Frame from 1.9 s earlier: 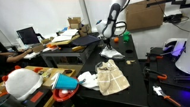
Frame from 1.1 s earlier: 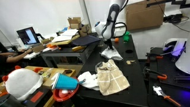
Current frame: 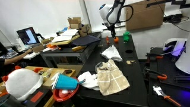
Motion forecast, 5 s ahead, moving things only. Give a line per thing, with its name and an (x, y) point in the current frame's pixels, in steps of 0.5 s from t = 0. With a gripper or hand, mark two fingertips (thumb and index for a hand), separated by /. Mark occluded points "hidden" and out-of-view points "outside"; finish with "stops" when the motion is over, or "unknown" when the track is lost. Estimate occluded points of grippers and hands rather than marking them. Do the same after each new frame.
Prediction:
gripper: (115, 35)/(115, 39) (111, 31)/(111, 35) (108, 33)/(109, 36) (109, 37)/(110, 40) (109, 42)/(110, 44) (110, 44)/(112, 45) (110, 45)/(112, 47) (110, 46)/(113, 47) (110, 46)/(113, 46) (106, 41)/(110, 42) (109, 44)/(113, 44)

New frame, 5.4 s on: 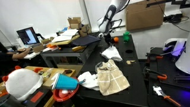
white cloth with dark trim: (112, 53) (112, 53) (112, 53) (112, 53) (111, 52) (110, 50) (109, 49) (108, 48) (109, 50) (112, 51) (113, 51)
human hand on the left: (24, 51)/(26, 49) (1, 43)/(2, 41) outside outside outside outside outside outside outside outside outside
gripper: (110, 45)/(114, 46) (111, 45)/(115, 46) (112, 45)/(115, 46) (112, 45)/(113, 46) (111, 44)/(111, 44) (108, 40)/(108, 40) (105, 35)/(105, 36) (104, 35)/(104, 35) (107, 41)/(108, 41) (115, 45)/(116, 45) (118, 46)/(119, 46)

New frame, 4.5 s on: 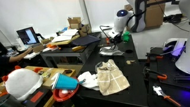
gripper: (114, 45)/(115, 45) (118, 46)/(119, 45) (117, 46)/(122, 46) (122, 49)/(130, 47) (127, 53)/(137, 53) (119, 51)/(128, 53) (110, 44)/(116, 48) (107, 41)/(112, 46) (114, 47)/(120, 51) (118, 49)/(125, 52) (118, 50)/(124, 53)

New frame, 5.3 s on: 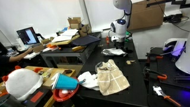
white cloth with dark trim: (114, 52) (115, 51) (114, 51) (114, 50) (114, 48) (114, 48) (114, 48) (114, 48) (113, 48) (114, 48) (115, 48)
gripper: (118, 51)/(124, 54) (119, 51)/(124, 55) (120, 50)/(124, 55) (120, 50)/(122, 53) (120, 50)/(120, 50) (120, 49)/(120, 49) (121, 48)/(121, 49) (120, 46)/(120, 50) (119, 44)/(120, 50) (120, 45)/(121, 50) (122, 46)/(123, 51)

